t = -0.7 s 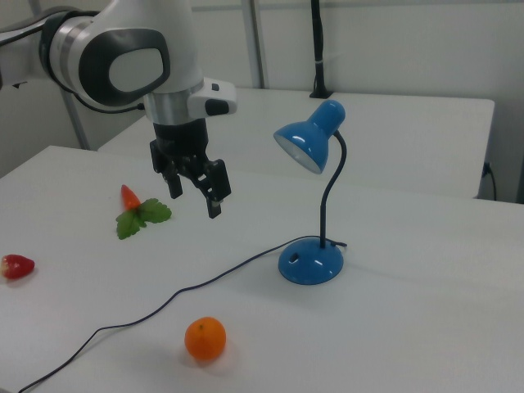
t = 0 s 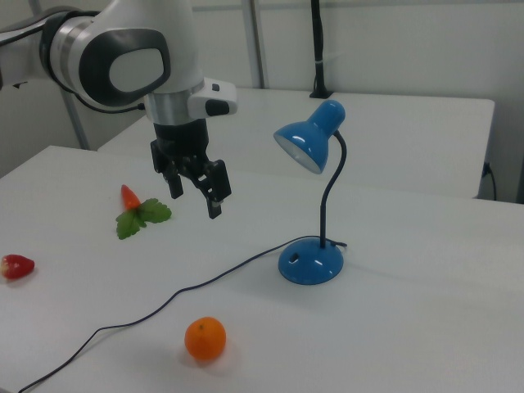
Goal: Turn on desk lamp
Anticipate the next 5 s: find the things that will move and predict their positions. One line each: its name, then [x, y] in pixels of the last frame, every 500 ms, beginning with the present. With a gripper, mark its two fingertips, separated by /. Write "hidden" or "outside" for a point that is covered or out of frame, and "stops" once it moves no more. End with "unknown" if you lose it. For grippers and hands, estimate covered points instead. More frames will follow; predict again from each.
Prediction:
robot gripper: [177, 196]/[215, 216] [185, 203]/[211, 217] [192, 210]/[207, 218] [207, 216]/[215, 220] [229, 220]/[236, 224] [246, 228]/[252, 230] [260, 238]/[267, 238] [275, 247]/[282, 245] [282, 251]/[290, 249] [284, 252]/[293, 250] [286, 253]/[295, 251]

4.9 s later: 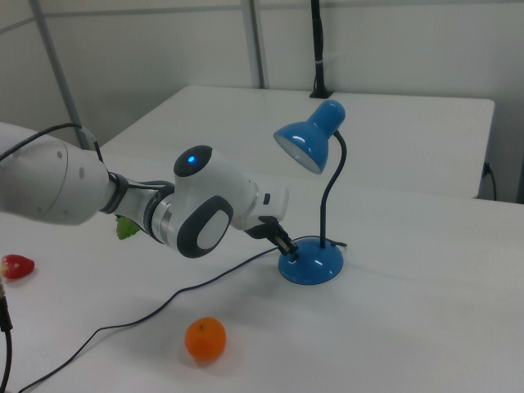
blue desk lamp: [313, 193] [313, 193] [313, 193] [314, 193] [317, 191] [319, 189] [322, 188] [323, 188] stops
robot gripper: [286, 253]/[295, 251] [286, 254]/[295, 253] [287, 255]/[295, 256] [288, 256]/[295, 258] [291, 255]/[298, 256] [293, 251]/[300, 254] [295, 248]/[303, 251] [300, 251]/[308, 250] [305, 254]/[313, 250] [301, 248]/[308, 245] [290, 236]/[296, 237]

